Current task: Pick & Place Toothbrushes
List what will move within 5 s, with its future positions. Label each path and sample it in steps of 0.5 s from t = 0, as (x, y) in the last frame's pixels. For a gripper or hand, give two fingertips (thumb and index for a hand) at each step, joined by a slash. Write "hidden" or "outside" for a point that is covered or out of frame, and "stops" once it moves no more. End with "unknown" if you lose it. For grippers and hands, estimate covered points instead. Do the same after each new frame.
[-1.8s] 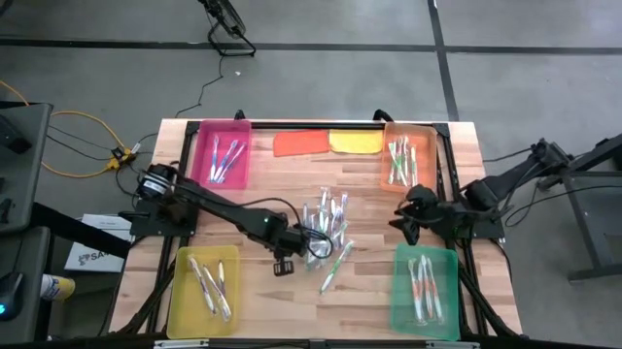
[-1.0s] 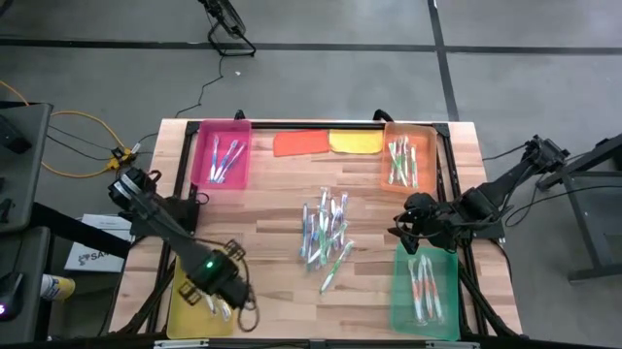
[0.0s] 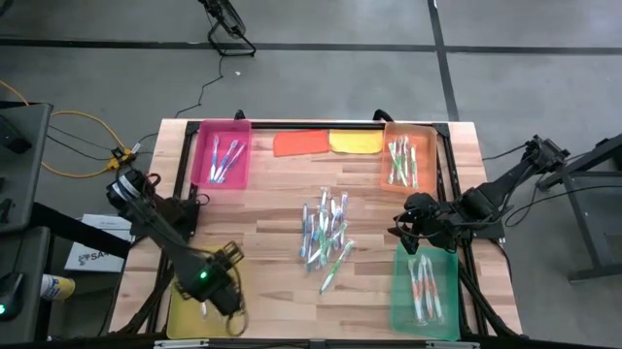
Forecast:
blue wrapped toothbrush: (304, 231) (304, 231) (304, 231) (304, 231) (303, 234) (289, 226) (264, 201) (239, 175) (221, 156) (227, 162) (228, 162)
robot's left gripper: (221, 263)/(211, 271) (281, 237)/(283, 247) (302, 219)/(307, 227) (305, 202)/(311, 208) (302, 210)/(309, 216) (300, 213)/(301, 214) (282, 183)/(282, 183) (240, 143)/(240, 143) (229, 129)/(229, 129) (227, 129)/(231, 132) (252, 144)/(257, 150)
robot's right gripper: (388, 229)/(394, 219) (388, 229)/(394, 219) (387, 228)/(393, 218) (387, 228)/(393, 218) (387, 228)/(393, 218) (387, 228)/(393, 218) (387, 228)/(393, 218) (386, 221)/(392, 211) (384, 214)/(391, 205) (384, 214)/(391, 205) (385, 220)/(392, 211)

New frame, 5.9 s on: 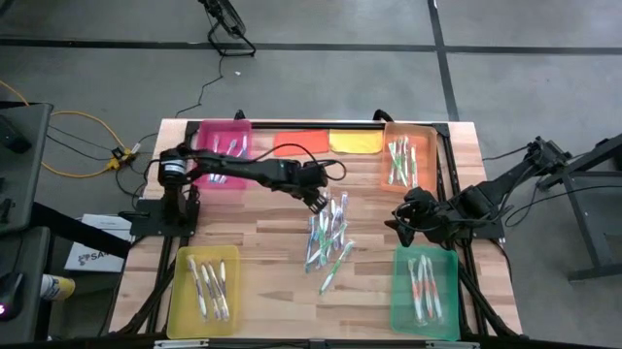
blue wrapped toothbrush: (322, 214) (322, 214) (322, 214) (316, 213) (303, 208) (287, 194) (260, 168) (234, 157) (227, 158) stops
blue wrapped toothbrush: (311, 242) (311, 242) (311, 242) (305, 244) (290, 248) (284, 252) stops
robot's left gripper: (310, 189)/(315, 194) (313, 194)/(318, 198) (318, 192)/(325, 199) (319, 191)/(328, 199) (312, 191)/(315, 194) (314, 182)/(315, 182) (276, 144)/(277, 144) (245, 134)/(246, 135) (228, 136)/(230, 137) (231, 133)/(241, 140) (261, 165)/(261, 176)

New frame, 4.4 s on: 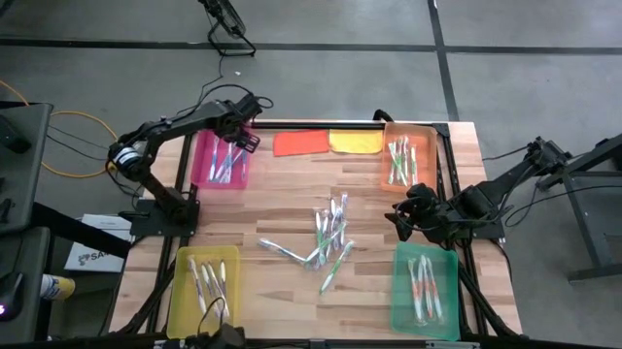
blue wrapped toothbrush: (284, 252) (284, 252) (284, 252) (284, 252) (284, 253) (281, 251) (261, 231) (234, 201) (213, 177) (214, 173) (225, 165)
robot's left gripper: (229, 134)/(239, 140) (257, 154)/(259, 165) (276, 198)/(272, 210) (283, 233)/(279, 245) (281, 241)/(277, 253) (277, 245)/(277, 246) (257, 233)/(257, 234) (228, 180)/(229, 180) (223, 171)/(223, 171) (219, 160)/(221, 161) (218, 159)/(224, 161)

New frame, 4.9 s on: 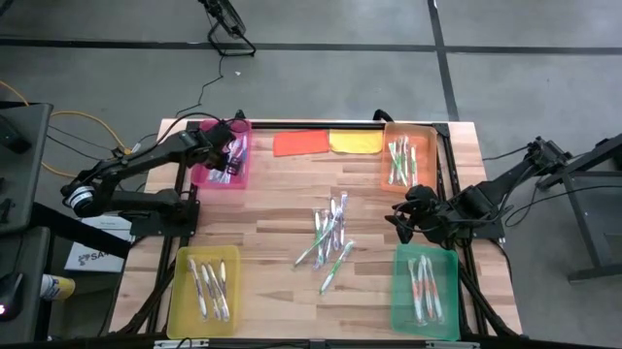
green wrapped toothbrush: (316, 245) (316, 245) (316, 245) (316, 245) (316, 245) (316, 245) (316, 245) (316, 246) (318, 244) (329, 224) (340, 207)
robot's left gripper: (219, 159)/(223, 161) (243, 158)/(251, 164) (270, 192)/(275, 201) (297, 224)/(299, 233) (314, 236)/(315, 246) (312, 239)/(313, 249) (310, 245)/(311, 255) (309, 244)/(310, 254) (308, 248)/(309, 250) (319, 228)/(319, 229) (339, 204)/(339, 205)
robot's right gripper: (385, 216)/(392, 207) (385, 218)/(392, 210) (385, 218)/(392, 210) (386, 220)/(392, 211) (386, 221)/(393, 211) (386, 221)/(392, 211) (386, 220)/(392, 211) (386, 220)/(392, 211) (386, 223)/(393, 214) (384, 228)/(389, 218) (365, 227)/(368, 214)

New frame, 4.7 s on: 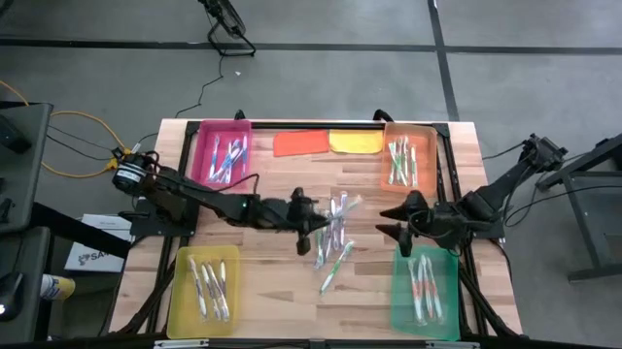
green wrapped toothbrush: (337, 215) (341, 203) (349, 193) (361, 185) (375, 176) (398, 162) stops
robot's left gripper: (330, 220)/(330, 221) (340, 204)/(340, 205) (340, 204)/(340, 205) (339, 200)/(339, 207) (321, 182)/(321, 190) (311, 162)/(311, 169) (302, 146)/(303, 153) (297, 144)/(297, 152) (297, 153)/(296, 161) (308, 195)/(304, 200) (320, 217)/(313, 222)
robot's right gripper: (377, 226)/(381, 215) (359, 218)/(362, 205) (340, 208)/(341, 196) (340, 198)/(340, 198) (374, 169)/(374, 169) (404, 150)/(405, 150) (415, 146)/(416, 146) (411, 151)/(414, 151) (403, 151)/(414, 151) (397, 159)/(407, 157) (393, 171)/(401, 167)

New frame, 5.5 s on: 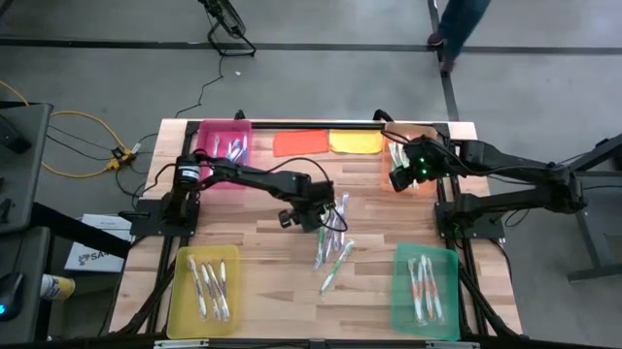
green wrapped toothbrush: (321, 240) (321, 240) (317, 238) (310, 234) (306, 231) (303, 231) (303, 231) (303, 231) (302, 231) (307, 223) (328, 202)
hand on the left: outside outside outside outside (372, 60)/(368, 70) (361, 75)/(357, 84) (361, 79)/(359, 90) (394, 71)/(393, 83) (435, 61)/(434, 74) (491, 33)/(490, 45) (525, 15)/(522, 29)
hand on the right: outside outside outside outside (383, 76)/(375, 106) (374, 89)/(367, 119) (379, 89)/(374, 120) (412, 76)/(417, 102) (453, 59)/(470, 79) (506, 25)/(528, 36) (535, 9)/(557, 13)
robot's left gripper: (319, 217)/(310, 221) (321, 215)/(312, 217) (310, 217)/(305, 218) (294, 217)/(294, 217) (294, 211)/(294, 211) (288, 212)/(288, 212) (300, 209)/(293, 212) (301, 214)/(291, 217) (295, 217)/(295, 217) (295, 214)/(295, 214) (318, 205)/(318, 206)
robot's right gripper: (391, 177)/(400, 173) (391, 178)/(399, 174) (391, 178)/(399, 174) (391, 178)/(399, 174) (391, 181)/(400, 175) (394, 183)/(403, 177) (396, 183)/(404, 176) (396, 183)/(404, 176) (397, 187)/(404, 180) (403, 202)/(409, 194) (406, 210)/(411, 202)

